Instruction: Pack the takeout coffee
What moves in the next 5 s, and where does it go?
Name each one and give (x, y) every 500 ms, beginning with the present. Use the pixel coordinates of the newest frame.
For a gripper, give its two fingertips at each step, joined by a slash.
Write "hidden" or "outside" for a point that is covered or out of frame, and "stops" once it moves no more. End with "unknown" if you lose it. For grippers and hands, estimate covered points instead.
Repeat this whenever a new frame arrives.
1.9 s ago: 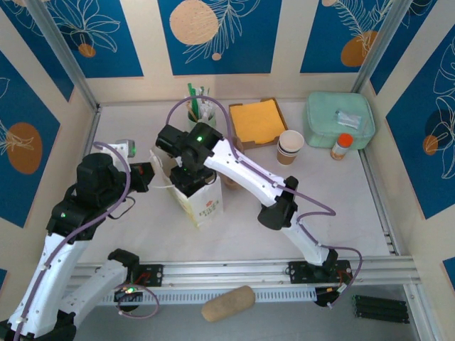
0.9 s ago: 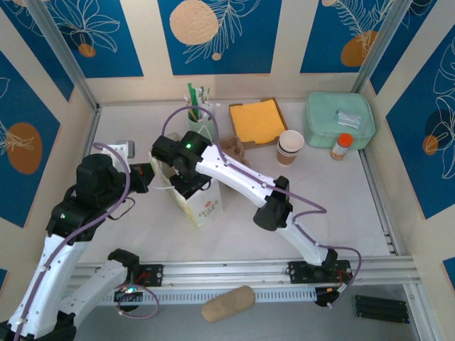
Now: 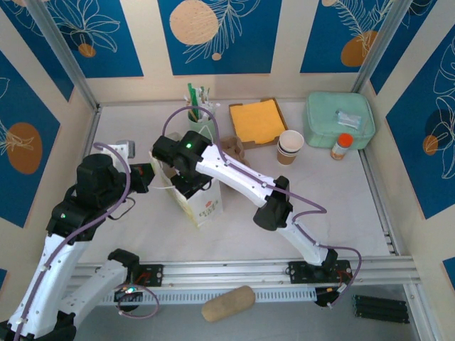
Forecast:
robot's right gripper: (187, 195)/(201, 184) (187, 194)/(202, 184) (189, 190)/(203, 181) (192, 193)/(206, 183) (194, 196)/(207, 186) (194, 198)/(207, 187) (194, 198)/(207, 187) (194, 198)/(207, 187) (193, 195)/(207, 184) (194, 195)/(208, 184) (201, 201)/(214, 191)

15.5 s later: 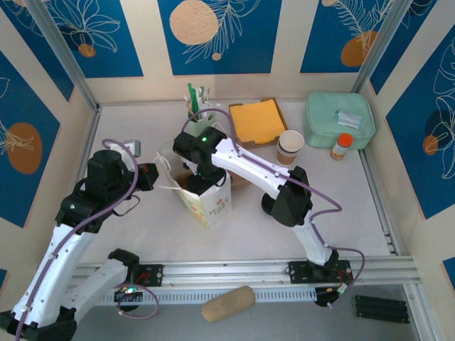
robot's right gripper: (202, 198)/(215, 189) (202, 198)/(215, 188) (198, 189)/(212, 179) (199, 194)/(212, 184) (200, 196)/(213, 186) (200, 196)/(213, 186) (200, 196)/(213, 185) (202, 195)/(215, 184) (206, 196)/(219, 185) stops

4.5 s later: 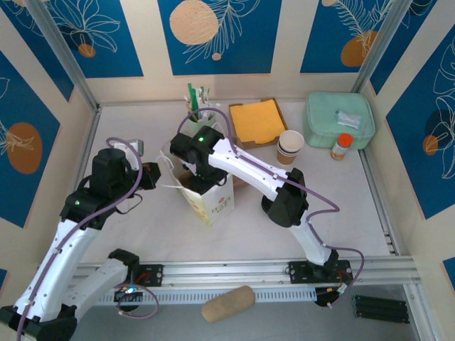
black lidded coffee cup: hidden hidden hidden hidden hidden hidden hidden hidden (198, 178) (197, 161) (209, 132)
robot's right gripper: (206, 196)/(219, 185) (206, 196)/(219, 185) (206, 196)/(219, 185) (205, 189)/(218, 178) (208, 197)/(221, 186) (209, 198)/(222, 187) (209, 198)/(222, 187) (209, 198)/(222, 187) (196, 179)/(210, 169) (197, 165)/(213, 156) (204, 139)/(221, 132)

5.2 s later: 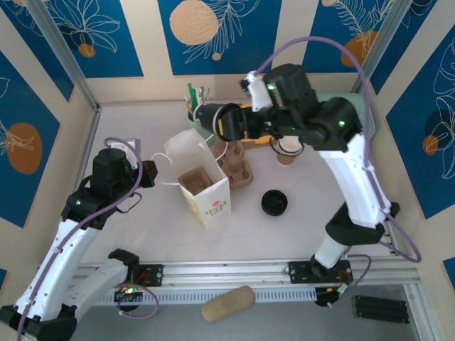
black lidded coffee cup: (215, 119) (267, 146) (254, 196) (252, 205) (251, 209) (250, 209) (251, 206) (255, 191) (257, 145) (236, 120) (207, 139)
robot's right gripper: (224, 125)/(241, 120) (272, 146)/(290, 148) (253, 196)/(270, 193) (248, 207)/(264, 203) (247, 208)/(263, 203) (243, 204)/(261, 200) (244, 203)/(261, 199) (251, 189)/(268, 186) (259, 140)/(278, 140) (237, 115)/(256, 111) (199, 129)/(217, 122)

